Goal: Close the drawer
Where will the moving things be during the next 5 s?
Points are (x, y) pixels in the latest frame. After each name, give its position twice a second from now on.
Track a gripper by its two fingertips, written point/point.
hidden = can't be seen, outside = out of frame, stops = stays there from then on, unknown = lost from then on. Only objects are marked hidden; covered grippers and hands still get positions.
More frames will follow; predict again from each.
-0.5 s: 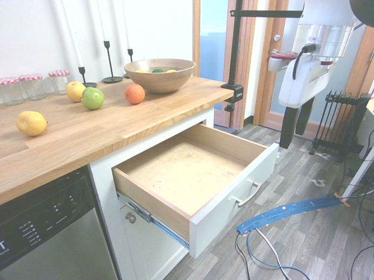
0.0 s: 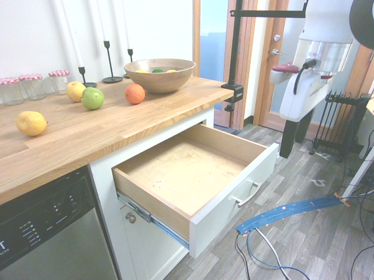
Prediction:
white wooden drawer: (196, 183) (196, 183) (196, 183) (196, 183) (196, 183) (196, 183) (194, 182) (188, 178) (178, 172) (169, 166) (164, 161)
robot gripper: (284, 157)/(299, 142) (279, 180)/(294, 164) (275, 203)/(288, 186) (270, 226)/(283, 208) (270, 223)/(280, 211) (270, 220)/(276, 213) (266, 215)/(268, 214) (246, 206)/(249, 205) (226, 196)/(228, 194) (203, 184)/(205, 183) (190, 177)/(192, 176)

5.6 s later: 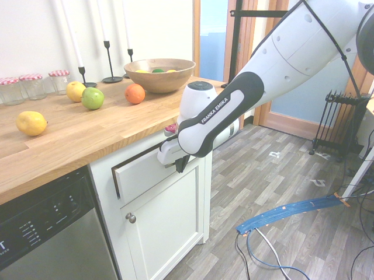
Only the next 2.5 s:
robot gripper: (179, 173)/(182, 171) (176, 171)/(179, 170) (180, 176)/(182, 175) (198, 185)/(201, 184) (228, 166)/(231, 165) (256, 156)/(259, 155)

